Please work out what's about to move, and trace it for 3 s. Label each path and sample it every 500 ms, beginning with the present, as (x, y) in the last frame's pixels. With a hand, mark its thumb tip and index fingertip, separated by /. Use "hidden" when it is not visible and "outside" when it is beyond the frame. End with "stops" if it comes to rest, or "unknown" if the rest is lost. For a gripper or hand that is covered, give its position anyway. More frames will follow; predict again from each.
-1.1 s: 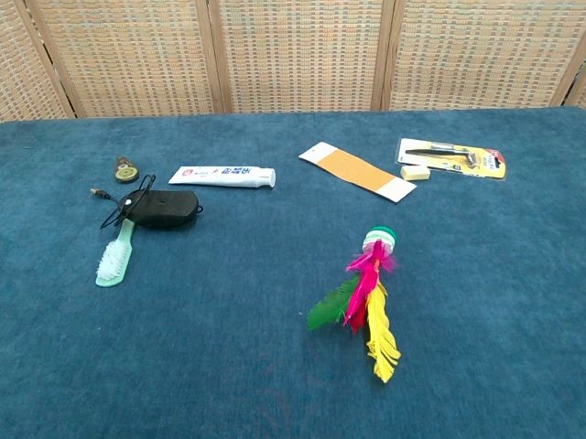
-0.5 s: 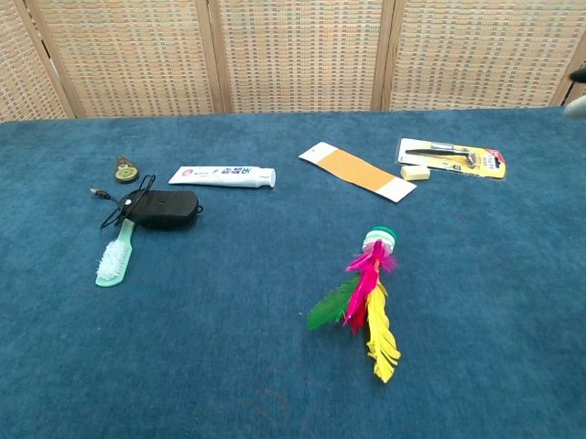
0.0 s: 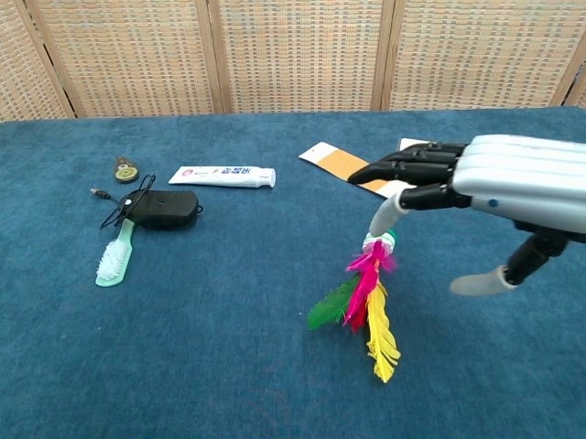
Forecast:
colourful feather shuttlecock: (365, 294) (365, 294) (363, 293) (358, 289) (348, 222) (375, 195) (384, 192)
five-fingered robot hand: (451, 287)/(374, 234) (370, 292)/(319, 269) (355, 293)/(345, 292) (346, 280)/(340, 281) (364, 194)/(356, 186) (411, 171)/(401, 158) (466, 174)/(434, 106)

